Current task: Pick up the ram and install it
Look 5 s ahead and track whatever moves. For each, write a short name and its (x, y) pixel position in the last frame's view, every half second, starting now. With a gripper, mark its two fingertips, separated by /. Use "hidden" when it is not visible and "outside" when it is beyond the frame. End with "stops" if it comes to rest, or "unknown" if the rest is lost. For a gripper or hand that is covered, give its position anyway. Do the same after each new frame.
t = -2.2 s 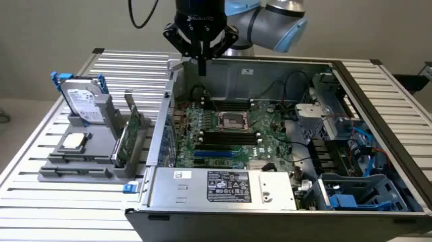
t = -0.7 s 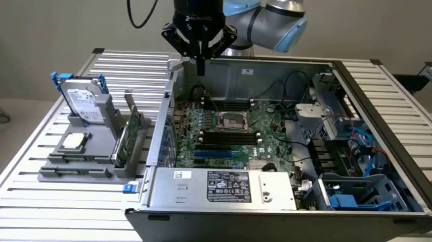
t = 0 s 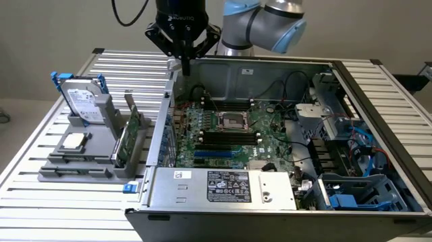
gripper: (187, 72)/(186, 72) (174, 71)/(174, 71) (162, 72)/(162, 72) (150, 73)/(150, 73) (139, 74)/(138, 74) (128, 75)/(128, 75) (122, 78)/(122, 77) (117, 80)/(116, 80) (112, 84)/(112, 83) (104, 86)/(104, 86) (93, 89)/(92, 89)

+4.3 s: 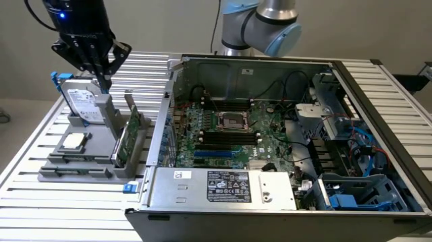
gripper: (108, 85)/(108, 85) (97, 88)/(97, 88) (87, 91)/(87, 91) (81, 95)/(80, 95) (76, 99)/(75, 99) (71, 103)/(71, 103) (67, 108)/(67, 108) (66, 113)/(65, 113) (66, 118)/(65, 118) (67, 121)/(67, 121) (64, 125)/(64, 125)

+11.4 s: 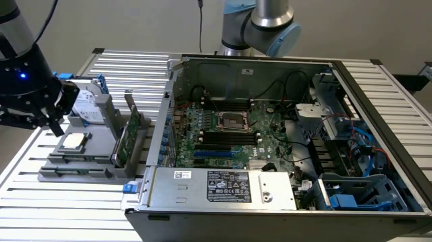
gripper: (58, 133)/(57, 133) (58, 134)/(58, 134) (58, 135)/(58, 135) (59, 136)/(59, 137) (60, 138)/(59, 138) (61, 139)/(60, 139) (62, 140)/(62, 140) (65, 141)/(65, 142) stops

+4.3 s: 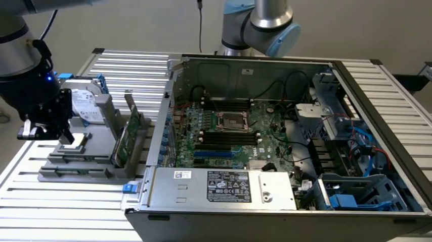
gripper: (67, 142)/(67, 142) (66, 142)/(66, 142) (66, 141)/(63, 146) (67, 144)/(62, 153) (67, 149)/(63, 158) (68, 154)/(64, 163) (69, 157)/(65, 166) (70, 160)/(67, 168) (71, 162)/(68, 170) (73, 164)/(70, 172) (75, 165)/(72, 173)

